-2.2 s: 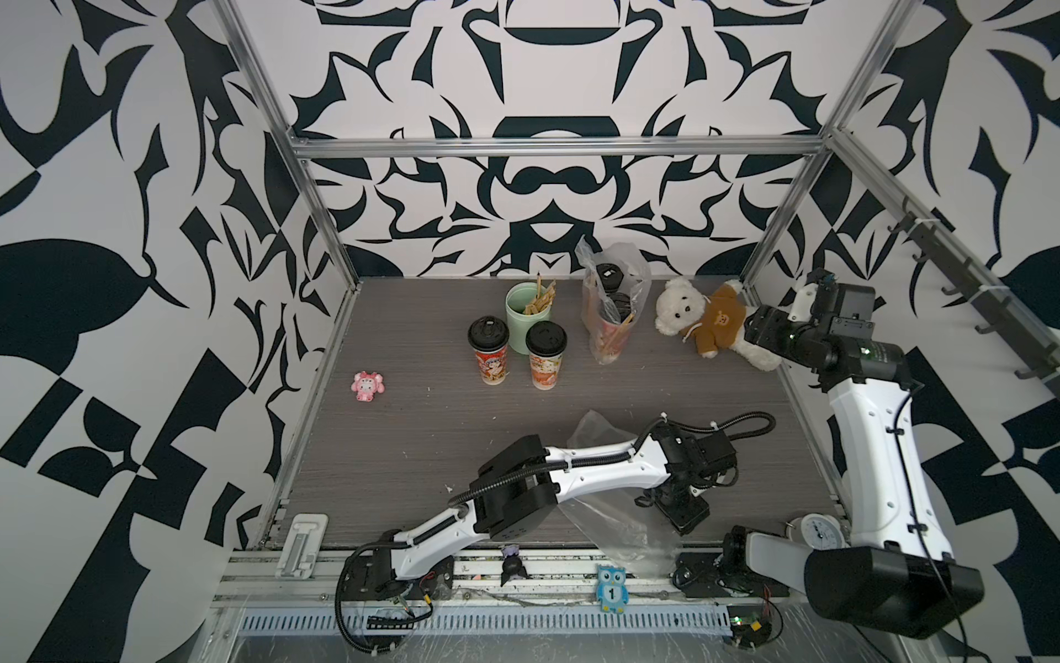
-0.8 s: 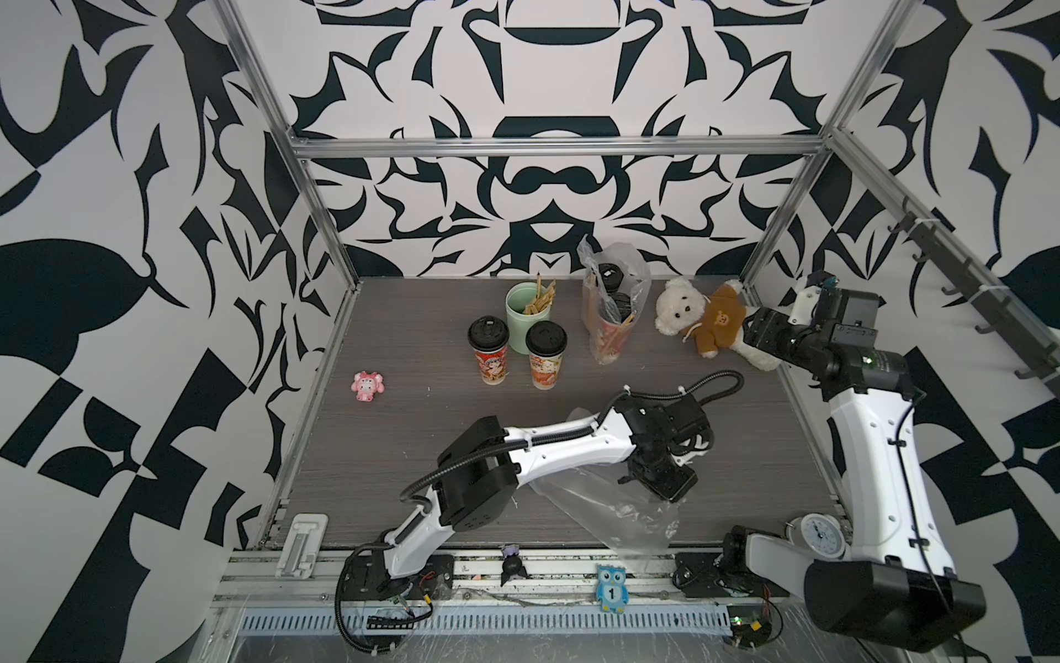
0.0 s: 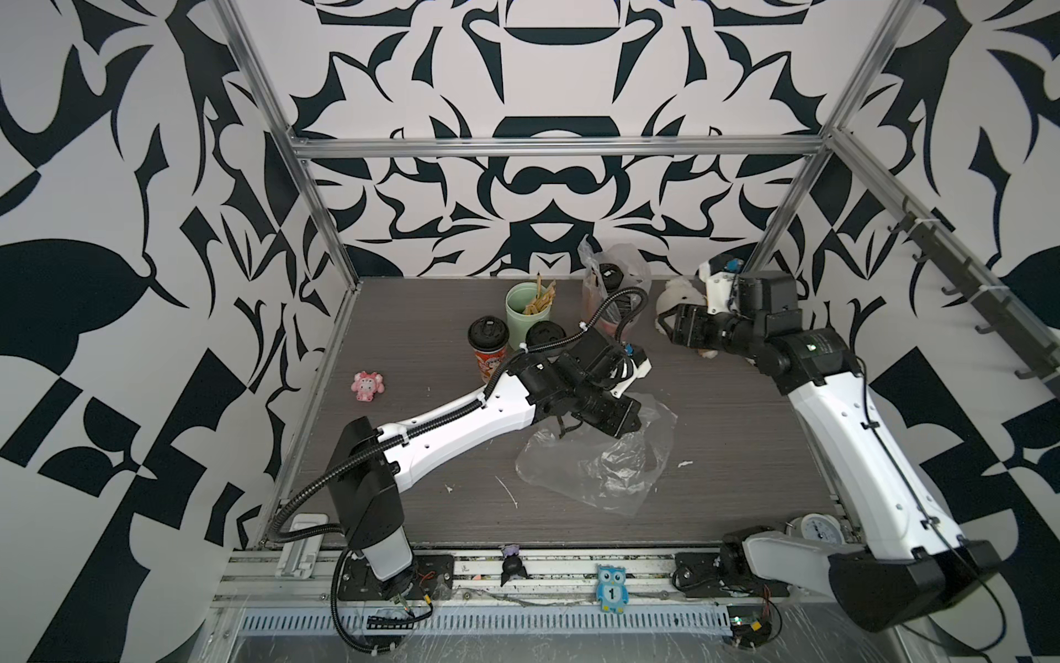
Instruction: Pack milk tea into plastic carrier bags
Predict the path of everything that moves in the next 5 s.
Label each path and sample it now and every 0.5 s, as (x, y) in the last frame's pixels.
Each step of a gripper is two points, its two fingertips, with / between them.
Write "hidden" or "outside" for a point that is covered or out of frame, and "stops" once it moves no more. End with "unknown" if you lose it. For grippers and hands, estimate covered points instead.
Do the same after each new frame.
clear plastic carrier bag: (600, 452) (572, 453) (545, 454) (534, 450) (523, 446) (516, 444) stops
robot's left gripper: (639, 428)/(639, 428) (619, 429)/(619, 429) (585, 428)/(585, 428) (561, 416)/(561, 416) (545, 412)/(545, 413) stops
robot's right gripper: (661, 318)/(690, 321) (583, 322)/(611, 314) (543, 333)/(571, 319) (535, 337)/(567, 320) (530, 337)/(561, 322) (526, 341)/(556, 326) (525, 339)/(556, 322) (527, 346)/(558, 328) (531, 341)/(554, 327) (531, 341)/(554, 327) (538, 330)/(562, 315)

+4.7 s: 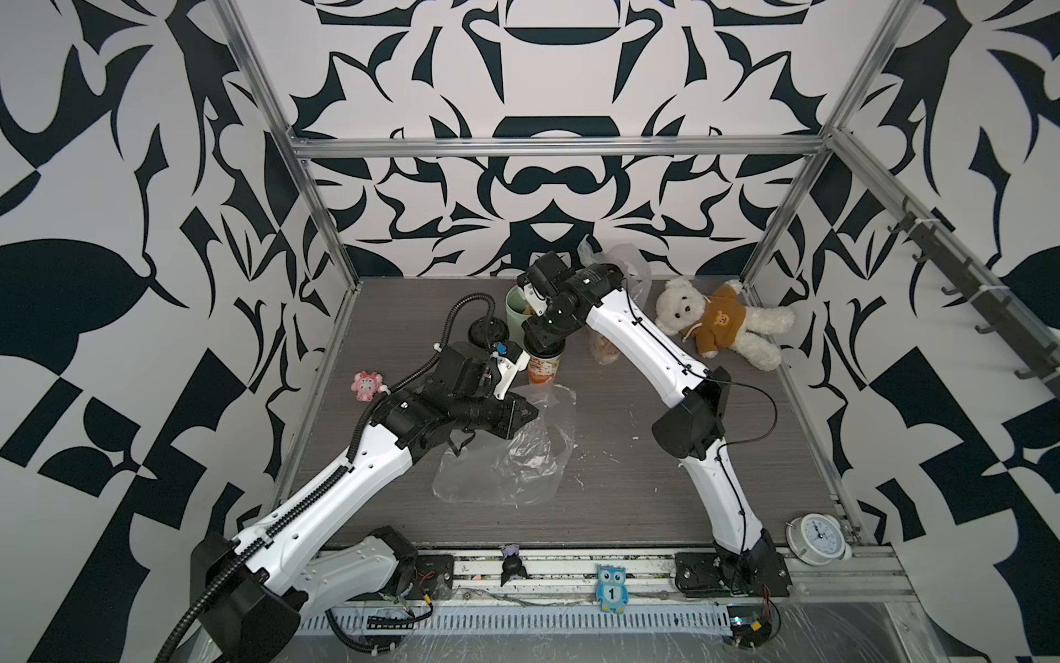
clear plastic carrier bag: (510, 446) (510, 443) (520, 431) (538, 414) (550, 395) (561, 381) (569, 365) (564, 366) (559, 367) (558, 376) (563, 386)
cream and orange milk tea cup: (543, 353) (555, 336) (588, 320) (591, 347) (588, 367) (582, 376) (577, 383) (570, 386) (563, 388) (555, 401) hidden
robot's left gripper: (536, 413)/(536, 413) (537, 409)/(538, 409) (545, 393)/(545, 393) (554, 367)/(555, 367) (563, 361)/(564, 361) (564, 359)/(565, 359) (568, 351)/(568, 351) (563, 348)/(563, 348) (556, 348)/(556, 348) stops
robot's right gripper: (532, 342)/(555, 328) (544, 323)/(570, 307) (587, 310)/(616, 292) (607, 337)/(636, 320) (598, 350)/(625, 335) (590, 360)/(616, 348) (588, 369)/(613, 359) (572, 376)/(598, 366) (562, 385)/(589, 374) (548, 399)/(574, 387) (542, 410)/(569, 396)

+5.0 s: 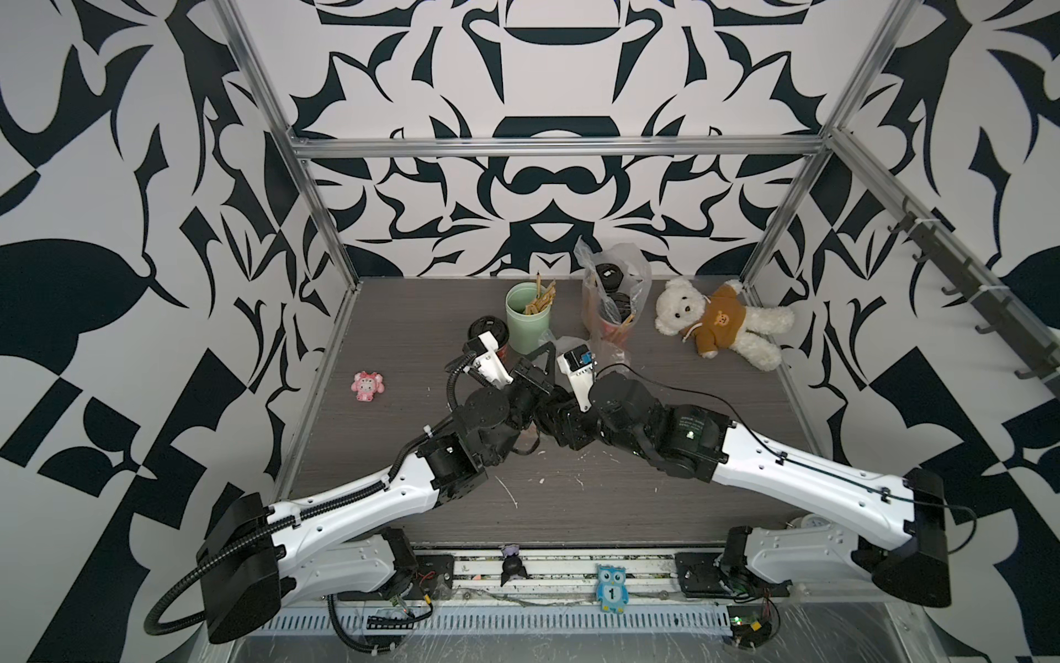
clear plastic carrier bag: (563, 386) (563, 391) (560, 423) (563, 433) stops
cream and orange milk tea cup: hidden (555, 421) (553, 451) (561, 459) stops
robot's left gripper: (554, 346)/(554, 345) (542, 343)/(543, 343) (524, 366)/(524, 366) (516, 380)/(516, 379) (518, 387)/(519, 387) (523, 392)/(523, 392) (529, 392)/(529, 392) stops
robot's right gripper: (542, 410)/(569, 396) (540, 412)/(568, 396) (550, 443)/(575, 422) (552, 450)/(577, 428) (552, 453)/(582, 425) (545, 429)/(580, 398) (528, 351)/(562, 329) (482, 313)/(515, 290) (474, 326)/(506, 304) (470, 339)/(500, 317) (466, 344)/(494, 321)

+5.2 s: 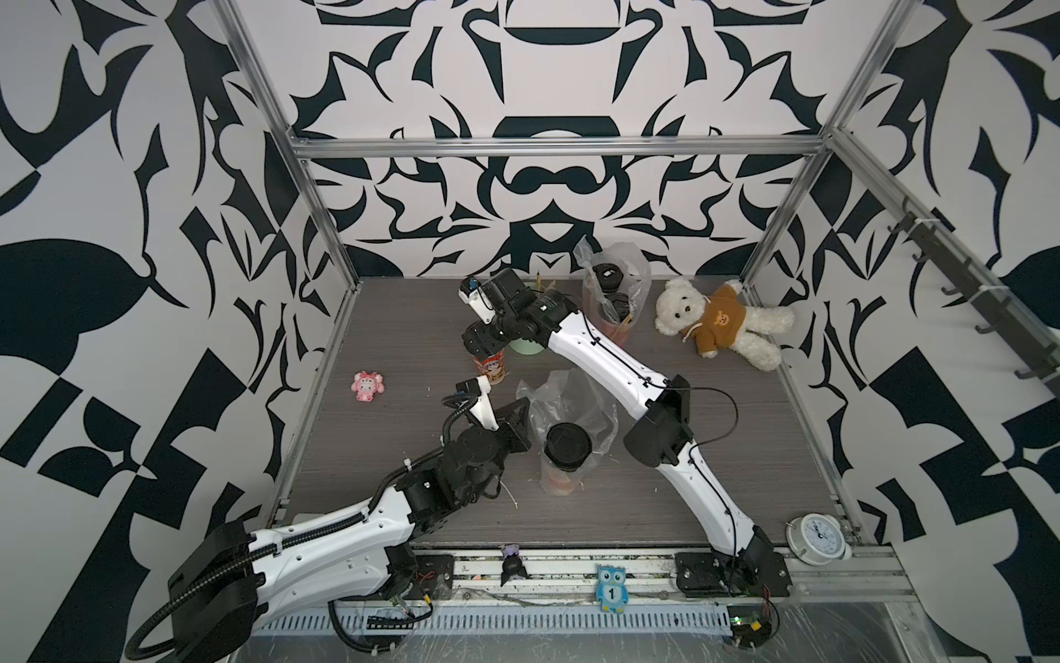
red milk tea cup: (489, 350) (489, 350) (489, 350) (489, 346) (494, 323) (513, 309) (550, 326) (569, 350) (572, 368) (578, 375) (566, 385)
robot's right gripper: (467, 344)/(496, 320) (469, 342)/(499, 317) (472, 337)/(497, 317) (474, 335)/(498, 316) (482, 300)/(508, 281) (507, 292)/(534, 272) (562, 307)/(590, 287) (567, 339)/(593, 321) (571, 347)/(598, 329) (567, 357)/(595, 339) (551, 372)/(578, 351)

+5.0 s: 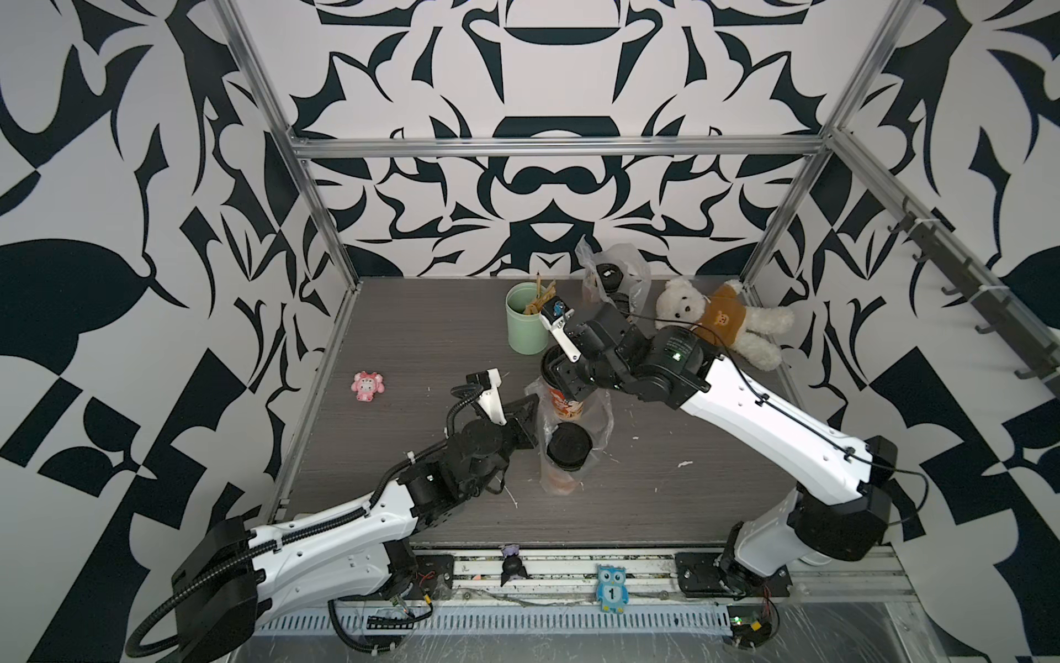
clear plastic carrier bag: (568, 431) (568, 431) (563, 431) (561, 433) (559, 434) (558, 434) (558, 434) (557, 434) (553, 423) stops
red milk tea cup: (566, 385) (561, 403) (556, 403) (555, 407) (554, 409) (553, 409) (553, 409) (554, 410) (553, 403) (552, 398) (554, 407)
robot's left gripper: (537, 397)/(537, 397) (534, 395)/(534, 395) (531, 393)/(532, 393) (528, 391)/(528, 391) (523, 388)/(524, 388) (523, 389)/(524, 389) (523, 392)/(523, 392) (523, 393)/(523, 393) (518, 382)/(519, 382) (514, 382)/(514, 382) (507, 398)/(507, 398)
robot's right gripper: (552, 371)/(579, 349) (552, 389)/(578, 369) (546, 391)/(572, 373) (545, 393)/(571, 378) (538, 399)/(564, 385) (530, 395)/(565, 374) (552, 378)/(591, 356) (574, 402)/(586, 395) (581, 386)/(582, 386) (591, 377)/(591, 377) (597, 391)/(598, 391)

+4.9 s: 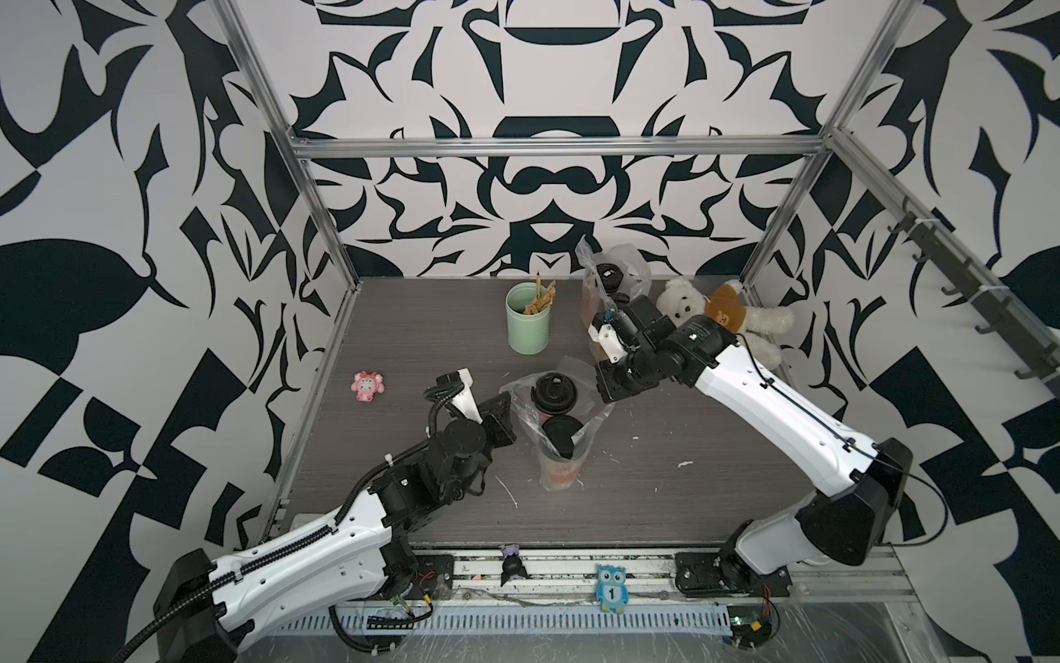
clear plastic carrier bag: (556, 421) (555, 421) (555, 415) (555, 381) (559, 409) stops
cream and orange milk tea cup: (561, 451) (561, 452) (560, 446) (553, 411) (561, 444) stops
red milk tea cup: (555, 406) (553, 408) (555, 402) (550, 369) (559, 399) stops
robot's left gripper: (508, 395)/(508, 395) (505, 402)/(505, 401) (506, 396)/(507, 396) (508, 362)/(509, 362) (506, 382)/(506, 382) (505, 386)/(505, 386) (505, 389)/(505, 389) (512, 391)/(512, 391) stops
robot's right gripper: (599, 389)/(599, 389) (587, 394)/(596, 391) (586, 383)/(587, 383) (593, 360)/(594, 360) (599, 378)/(600, 378) (597, 382)/(598, 382) (584, 372)/(608, 370) (575, 317)/(589, 315) (524, 301)/(540, 295) (529, 301)/(544, 295) (530, 294)/(545, 288)

